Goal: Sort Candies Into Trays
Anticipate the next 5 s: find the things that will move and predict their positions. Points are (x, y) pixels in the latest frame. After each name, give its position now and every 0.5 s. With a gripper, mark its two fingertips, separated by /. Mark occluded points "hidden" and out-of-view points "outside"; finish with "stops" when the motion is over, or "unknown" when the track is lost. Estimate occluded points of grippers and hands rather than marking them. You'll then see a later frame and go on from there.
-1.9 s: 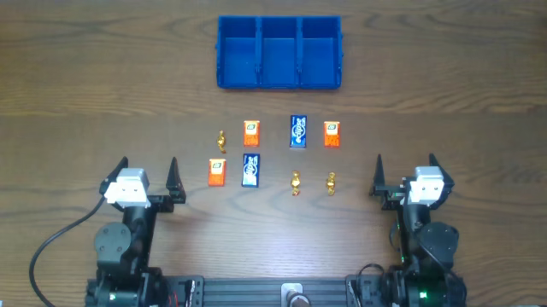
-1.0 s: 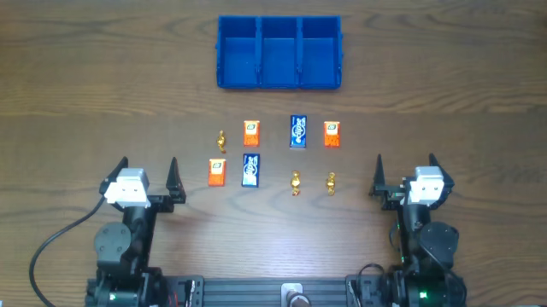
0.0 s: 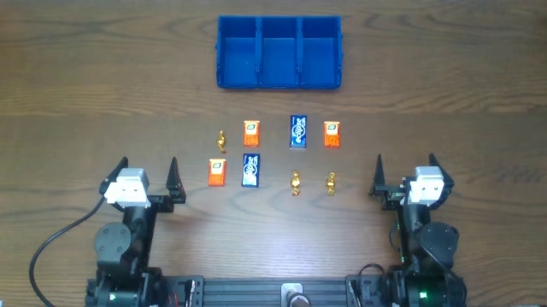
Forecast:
orange Tic Tac box: (217, 172) (217, 172) (217, 172) (217, 172) (217, 172) (217, 172) hidden (236, 44) (237, 56) stops
robot's left gripper: (132, 152)/(179, 156) (132, 153)/(179, 157) (170, 146)/(212, 149) (202, 162)/(240, 164) (205, 165)/(239, 167) (216, 165)/(229, 165) (226, 59)/(241, 58) (234, 29)/(248, 28) (228, 30)/(261, 29) (241, 112)/(275, 113) (249, 127)/(276, 127)

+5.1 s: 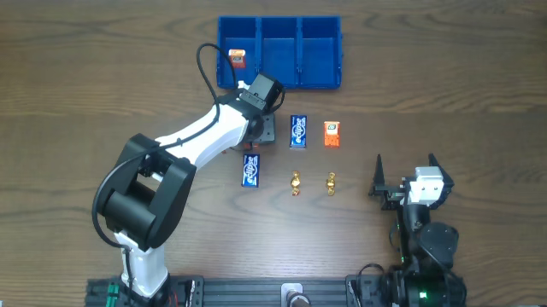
orange Tic Tac box: (251, 133) hidden hidden hidden (245, 71) stops
robot's left gripper: (252, 127)/(274, 127) (256, 128)/(269, 128) (227, 9)/(243, 8) (234, 37)/(253, 36) (222, 14)/(257, 12) (296, 85)/(332, 89) (335, 117)/(366, 121) (328, 132)/(355, 134) (332, 132)/(347, 133) (327, 123)/(340, 124) (235, 20)/(250, 17)

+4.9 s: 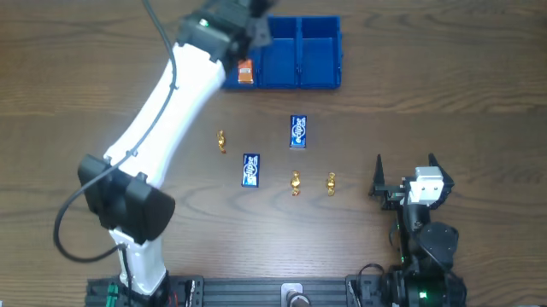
robot's left gripper: (246, 18)/(262, 16) (239, 37)/(253, 37) (209, 8)/(250, 7) (90, 90)/(148, 87) (119, 149)/(167, 150) (126, 153)/(172, 155) stops
robot's right gripper: (380, 155)/(428, 154) (380, 155)/(428, 154) (380, 155)/(428, 154) (381, 155)/(428, 154) (380, 155)/(428, 154) (381, 155)/(428, 154) (381, 155)/(428, 154) (368, 133)/(416, 122) (261, 104)/(300, 95) (225, 156)/(266, 155) (236, 167)/(270, 170)

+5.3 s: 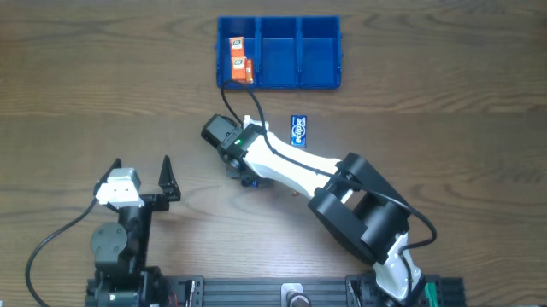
blue Eclipse gum pack: (250, 170) (250, 157) hidden (279, 61) (278, 64) (277, 67) (276, 68) (276, 68) (276, 68) (276, 68) hidden
robot's right gripper: (245, 168)/(262, 170) (242, 123)/(256, 123) (281, 17)/(295, 18) (272, 41)/(285, 41) (264, 45)/(286, 46) (276, 106)/(306, 106) (288, 133)/(315, 135) (289, 135)/(307, 137) (283, 109)/(294, 110) (274, 42)/(285, 42) (261, 45)/(294, 46)

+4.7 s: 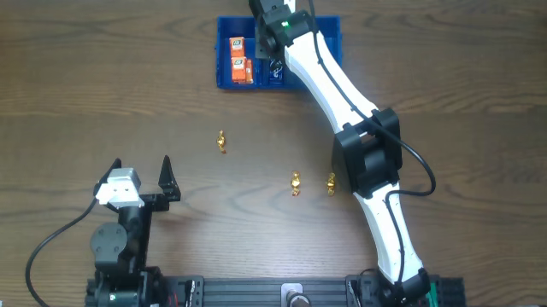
gold-wrapped candy: (221, 142) (221, 142) (221, 142) (221, 142) hidden hidden hidden hidden hidden hidden (312, 53)
robot's right gripper: (273, 44)/(284, 45) (252, 49)/(291, 49) (194, 118)/(233, 109) (208, 135)/(240, 132) (211, 141)/(234, 140) (221, 142)/(226, 141) (299, 30)/(306, 31) (313, 47)/(319, 48) (319, 41)/(331, 43) (276, 90)/(301, 89) (282, 175)/(305, 176)

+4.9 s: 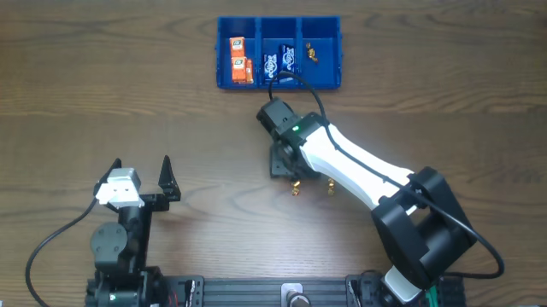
gold-wrapped candy: (296, 182) (296, 182) hidden hidden hidden hidden hidden (317, 66) stops
robot's right gripper: (279, 169)/(303, 170) (284, 180)/(306, 183) (293, 181)/(300, 182) (297, 160)/(302, 161) (318, 45)/(323, 45) (311, 48)/(334, 50) (311, 110)/(345, 111) (313, 177)/(343, 179) (319, 180)/(342, 183) (327, 181)/(332, 181) (326, 82)/(332, 83)

